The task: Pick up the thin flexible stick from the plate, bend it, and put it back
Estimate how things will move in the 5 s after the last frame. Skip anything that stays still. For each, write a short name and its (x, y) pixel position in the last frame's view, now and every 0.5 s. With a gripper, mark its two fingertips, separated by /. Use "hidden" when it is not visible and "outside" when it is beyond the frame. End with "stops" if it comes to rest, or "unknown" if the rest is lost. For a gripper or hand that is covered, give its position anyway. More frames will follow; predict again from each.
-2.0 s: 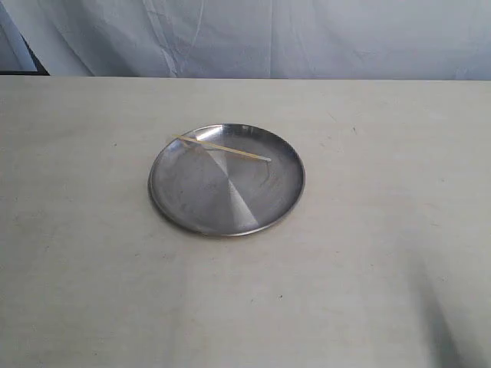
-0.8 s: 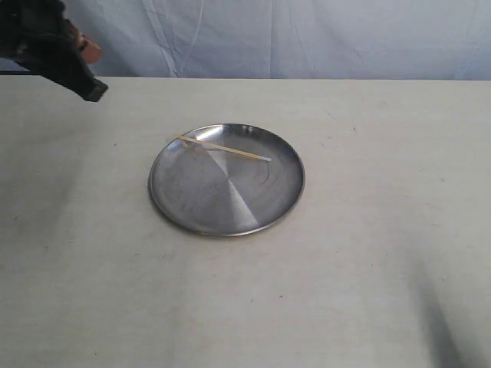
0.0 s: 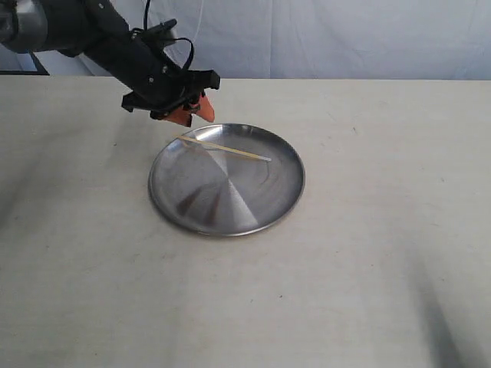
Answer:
thin yellow flexible stick: (223, 148) (223, 148) (223, 148) (223, 148) (223, 148) (224, 148) (227, 149) (227, 148) (228, 147) (227, 134) (261, 116)
robot's left gripper: (192, 123)/(215, 118) (212, 99)/(212, 123) (196, 111)/(190, 134) (200, 126)/(193, 149) (205, 131)/(197, 153) (210, 131)/(202, 153) (212, 130)/(205, 152) (213, 135)/(210, 147) (211, 144)/(210, 146) (210, 135)/(210, 137) (250, 124)/(251, 127)
robot's right gripper: outside outside outside outside outside outside outside outside outside outside (462, 127)/(467, 134)

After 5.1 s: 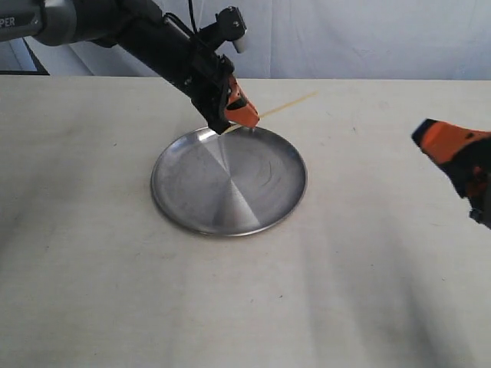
thin yellow flexible stick: (270, 113) (276, 90) (281, 90) (284, 93) (282, 95) (275, 99) (270, 100) (266, 95) (266, 96) (255, 107) (255, 126)
robot's left gripper: (254, 123)/(255, 125) (270, 98)/(270, 100) (275, 99)/(276, 101) (277, 103)/(277, 105) (278, 105)/(278, 107) (265, 115)/(268, 121) (243, 118)/(251, 138) (240, 136)/(241, 138) (247, 144)/(247, 145) (228, 152)/(228, 154) (224, 163)/(224, 164)
robot's right gripper: (422, 124)/(436, 141) (329, 45)/(353, 73) (323, 37)/(347, 65) (334, 42)/(341, 52) (332, 43)/(333, 44) (323, 38)/(323, 39) (316, 40)/(317, 41) (314, 36)/(315, 37) (313, 44)/(313, 44) (295, 60)/(296, 61) (290, 104)/(291, 105)

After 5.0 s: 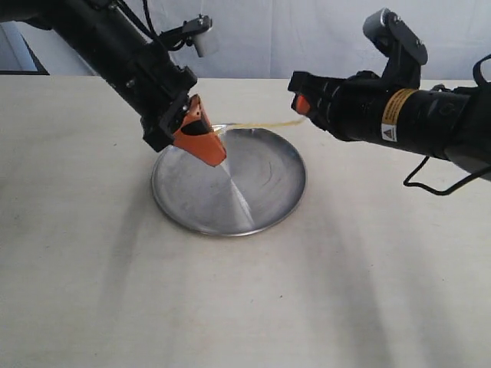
thin yellow flexible stick: (255, 126) (265, 115) (262, 107) (253, 107) (243, 107) (239, 109) (238, 111) (245, 122) (249, 128) (260, 122) (273, 114)
robot's left gripper: (224, 163)/(224, 164) (252, 130)/(252, 131) (254, 122)/(254, 123) (257, 110)/(258, 111) (256, 105)/(257, 106) (257, 106)/(257, 107) (255, 111)/(256, 111) (259, 120)/(259, 121) (260, 122)/(261, 122) (269, 113)/(270, 113) (291, 108)/(292, 107)
robot's right gripper: (290, 104)/(291, 105) (278, 121)/(279, 121) (279, 108)/(280, 108) (255, 113)/(256, 113) (250, 120)/(251, 120) (231, 135)/(233, 135) (233, 143)/(235, 143) (243, 157)/(245, 156) (249, 160)/(250, 159) (256, 152)/(257, 151) (270, 141)/(271, 140)

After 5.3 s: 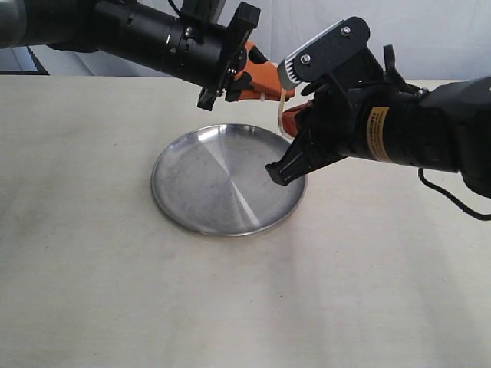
thin yellow flexible stick: (281, 110) (280, 112) (279, 114) (273, 133) (264, 164) (240, 162) (213, 171) (214, 176) (219, 178) stops
robot's left gripper: (300, 94)/(301, 93) (307, 79)/(308, 78) (304, 90)/(305, 89) (261, 115)/(272, 118) (168, 124)/(192, 130) (160, 112)/(188, 112) (135, 92)/(164, 89) (131, 89)/(160, 87) (133, 74)/(133, 74) (52, 15)/(53, 16) (16, 41)/(16, 41)
robot's right gripper: (277, 132)/(278, 131) (287, 120)/(288, 119) (282, 124)/(283, 123) (272, 146)/(273, 145) (281, 140)/(282, 139) (252, 120)/(253, 119) (232, 131)/(236, 129) (234, 119)/(259, 108) (286, 80)/(287, 80) (349, 115)/(349, 115) (360, 123)/(360, 123)

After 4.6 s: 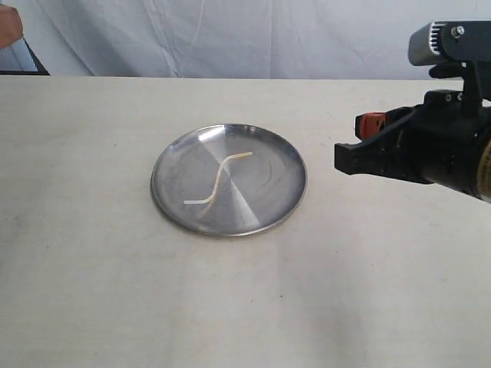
robot's left gripper: (17, 20)/(17, 20) (16, 41)/(16, 41) (14, 38)/(14, 38) (13, 38)/(14, 38) (13, 38)/(14, 38) (13, 38)/(14, 38) (13, 38)/(14, 38) (5, 33)/(5, 33) outside outside outside
robot's right gripper: (357, 122)/(357, 122) (376, 117)/(376, 117) outside outside outside outside outside stops

